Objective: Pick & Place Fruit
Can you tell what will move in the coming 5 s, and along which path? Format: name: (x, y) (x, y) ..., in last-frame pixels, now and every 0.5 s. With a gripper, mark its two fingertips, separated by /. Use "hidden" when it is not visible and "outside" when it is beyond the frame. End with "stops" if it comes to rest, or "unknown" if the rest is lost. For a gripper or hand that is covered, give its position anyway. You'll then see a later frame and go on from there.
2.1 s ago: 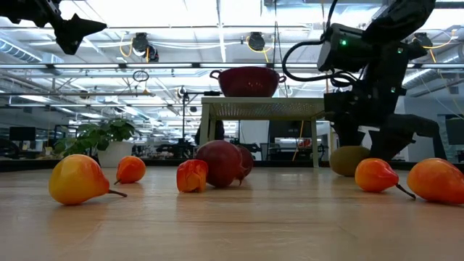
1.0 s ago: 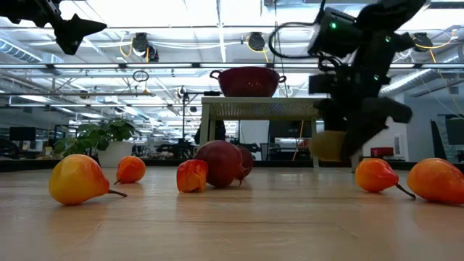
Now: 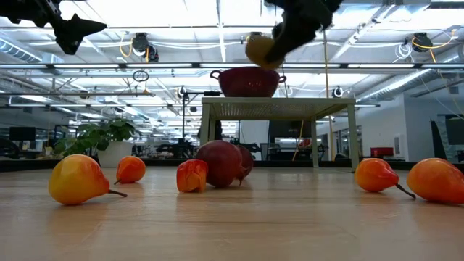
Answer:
brown kiwi: (264, 52) (261, 51) (258, 51) (255, 50) (254, 56) (252, 62) (251, 67) stops
robot's right gripper: (268, 59)/(263, 62) (256, 34)/(255, 32) (263, 54)/(263, 50) (255, 58)/(255, 55) (255, 66)/(255, 61) (254, 66)/(253, 62) (255, 66)/(253, 62) (256, 61)/(255, 56) (263, 36)/(263, 34) (286, 7)/(285, 11) (304, 2)/(301, 14)

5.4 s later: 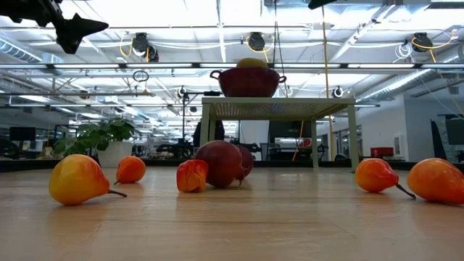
robot's left gripper: (109, 27)/outside (109, 27)/outside (109, 27)/outside (121, 23)/outside (150, 23)/outside (185, 14)/outside (214, 43)/(235, 13) (222, 93)/(252, 74) (222, 123)/(255, 108) (238, 116)/(269, 98) (236, 117)/(277, 92)
robot's right gripper: outside/(313, 6) outside outside outside outside (391, 8)/(391, 8) outside outside stops

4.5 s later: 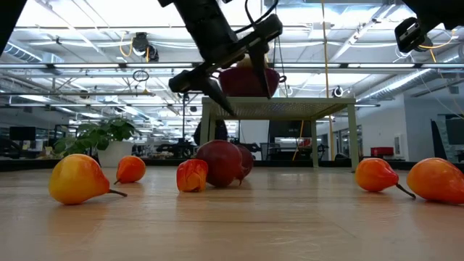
robot's left gripper: (238, 116)/(269, 98) (236, 117)/(277, 92) (247, 110)/(279, 90) (222, 122)/(256, 106) (218, 151)/(256, 138) (219, 164)/(256, 153) (218, 169)/(255, 159) (218, 169)/(255, 159) (217, 179)/(255, 168) (218, 178)/(255, 167) (227, 175)/(251, 168)

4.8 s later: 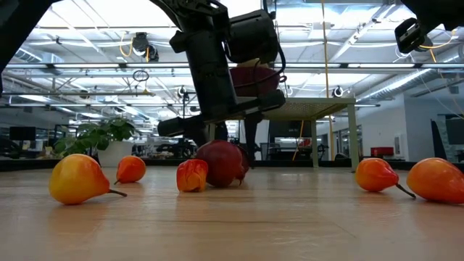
dark red pomegranate: (232, 162) (236, 148) (235, 112) (234, 76) (233, 40) (241, 49) (250, 59) (246, 66) hidden hidden hidden
robot's left gripper: (225, 176)/(253, 168) (232, 159)/(255, 151) (240, 67)/(257, 54) (246, 27)/(257, 13) (234, 47)/(243, 37) (242, 54)/(251, 45) (249, 66)/(258, 61) (244, 71)/(254, 66) stops

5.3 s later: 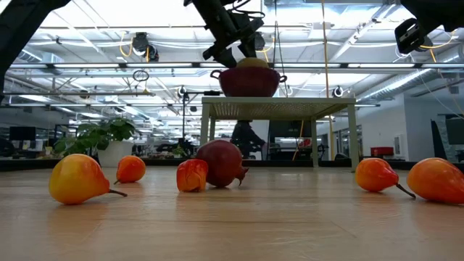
robot's left gripper: (241, 72)/(257, 65) (238, 57)/(255, 50) (234, 31)/(246, 23) (236, 5)/outside outside (240, 19)/outside (235, 75)/(245, 43) (229, 104)/(232, 89) (234, 118)/(229, 111) (233, 150)/(223, 154) (233, 163)/(219, 172)

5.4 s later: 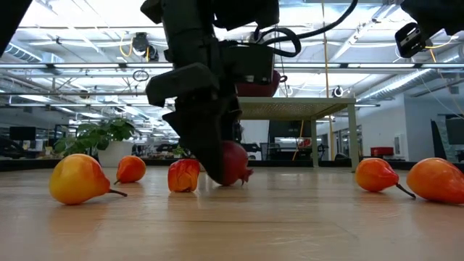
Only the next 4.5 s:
dark red pomegranate: (226, 163) (231, 163) (231, 163) (232, 163) (232, 163) (231, 158) (244, 94) (256, 31) (249, 36) (241, 41)
robot's left gripper: (232, 167)/(220, 176) (231, 168)/(223, 175) (233, 165)/(224, 175) (244, 162)/(239, 170) (243, 162)/(235, 171) (242, 163)/(236, 170) (256, 87)/(257, 88) (256, 25)/(262, 25) (241, 25)/(248, 27) (241, 42)/(248, 40)

